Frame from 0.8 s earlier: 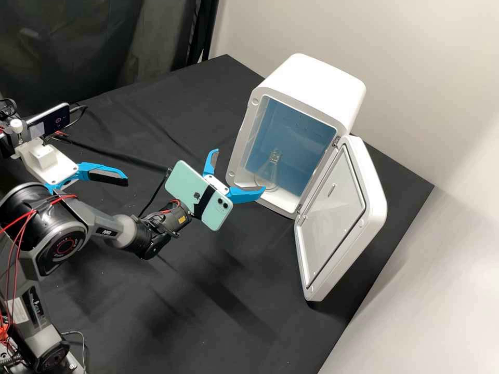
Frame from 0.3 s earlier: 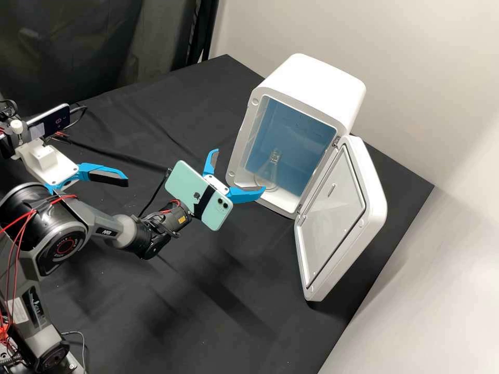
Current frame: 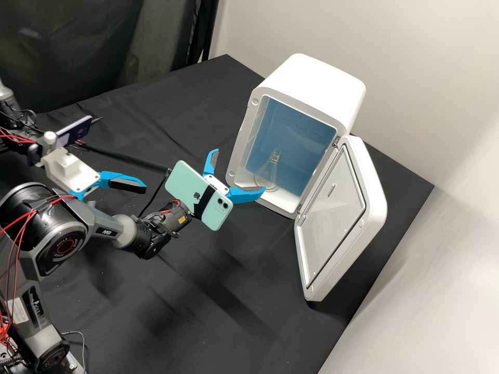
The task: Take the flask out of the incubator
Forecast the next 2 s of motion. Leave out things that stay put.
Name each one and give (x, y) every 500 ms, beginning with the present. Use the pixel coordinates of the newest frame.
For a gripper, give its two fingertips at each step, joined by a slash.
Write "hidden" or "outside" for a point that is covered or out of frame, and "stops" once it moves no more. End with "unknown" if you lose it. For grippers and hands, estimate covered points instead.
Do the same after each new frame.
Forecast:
robot's left gripper: (92, 226)/(144, 185) (117, 214)/(157, 175) (140, 195)/(168, 157) (146, 191)/(171, 153) (157, 180)/(177, 143)

